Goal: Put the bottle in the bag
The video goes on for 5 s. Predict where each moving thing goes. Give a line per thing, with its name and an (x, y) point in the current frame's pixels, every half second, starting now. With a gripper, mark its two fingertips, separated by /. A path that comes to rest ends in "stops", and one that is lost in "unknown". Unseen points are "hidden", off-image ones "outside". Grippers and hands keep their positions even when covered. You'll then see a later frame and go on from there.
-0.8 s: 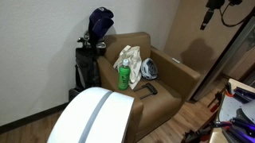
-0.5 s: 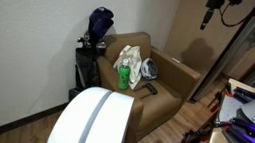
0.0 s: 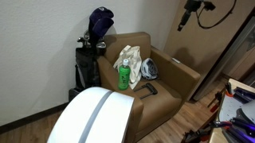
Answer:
gripper: (180, 28)/(179, 31) (150, 39)/(152, 43) (139, 42)/(145, 48) (138, 42)/(146, 47) (129, 55)/(140, 60) (120, 62)/(132, 67) (121, 65)/(127, 67) (119, 64)/(129, 67) (119, 61)/(132, 65) (119, 61)/(131, 65) (120, 63)/(129, 66)

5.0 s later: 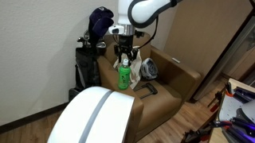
green bottle with white cap: (124, 75) (124, 75) (123, 71) (124, 62) (124, 52) (125, 47) (126, 48) (126, 52) (129, 64) (128, 70) hidden
gripper: (120, 63)/(129, 66) (122, 63)/(126, 65) (122, 63)/(127, 65) (123, 55)/(127, 57) (125, 42)/(129, 45) (127, 35)/(130, 38) (130, 36)/(132, 39) (128, 42)/(130, 45) (132, 54)/(134, 57) (131, 60)/(134, 63) (127, 57)/(133, 63)

